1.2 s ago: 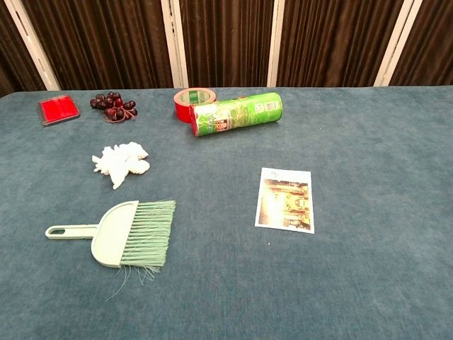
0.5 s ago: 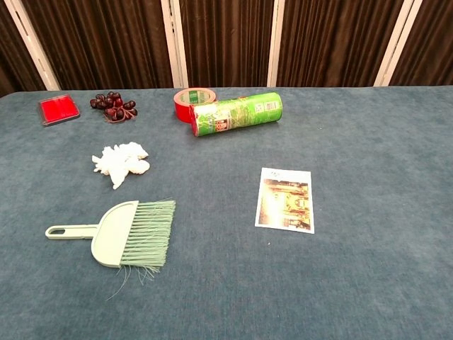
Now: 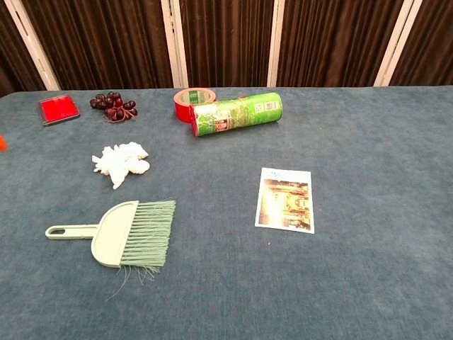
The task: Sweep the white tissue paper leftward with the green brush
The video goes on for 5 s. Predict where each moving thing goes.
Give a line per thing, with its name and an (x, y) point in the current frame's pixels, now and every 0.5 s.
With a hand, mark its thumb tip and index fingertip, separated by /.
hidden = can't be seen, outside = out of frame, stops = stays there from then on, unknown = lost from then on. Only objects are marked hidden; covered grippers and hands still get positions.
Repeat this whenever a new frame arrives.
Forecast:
green hand brush: (125, 234) (125, 234) (125, 235) (120, 234) (135, 186) (151, 163) (96, 151) (0, 130) (85, 139) (66, 154) (21, 137)
long twisted white tissue: (117, 169) (117, 169) (117, 169) (117, 169) (117, 169) (117, 169) (84, 169) (30, 169) (30, 164) hidden hidden
ragged white tissue wad: (108, 160) (108, 160) (108, 160) (108, 160) (108, 160) (108, 160) (87, 161) (53, 162) (58, 159) hidden hidden
oval white tissue wad: (132, 152) (132, 152) (132, 152) (132, 152) hidden hidden hidden (36, 144) (69, 143) (73, 144) (73, 144)
small white tissue ball: (138, 166) (138, 166) (138, 166) (138, 166) hidden hidden hidden (83, 186) (80, 189) (77, 186) (78, 184)
robot hand with orange fingertips: (0, 181)/(4, 149) (44, 241)/(57, 215) (76, 244)/(85, 223) (75, 234)/(83, 219) (90, 174)/(98, 161) (110, 148)/(116, 138) outside outside (64, 128)/(71, 117) (28, 141)/(31, 127) (0, 150)/(0, 135)

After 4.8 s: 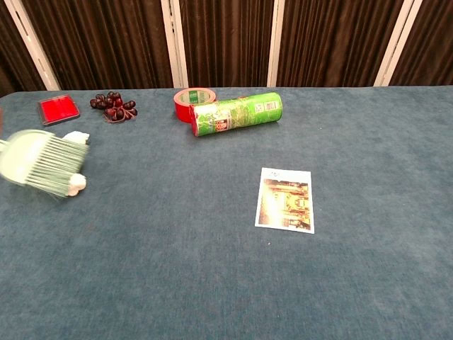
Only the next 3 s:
green hand brush: (35, 161) (0, 101) (76, 170) (63, 176) (7, 144) (40, 158) (90, 202)
small white tissue ball: (74, 184) (84, 184) hidden hidden (43, 176) hidden (48, 166)
robot hand with orange fingertips: (0, 150)/(0, 135) outside (29, 152)/(40, 140) (33, 164)/(43, 153) outside (0, 153)/(6, 140) (32, 198)/(42, 173)

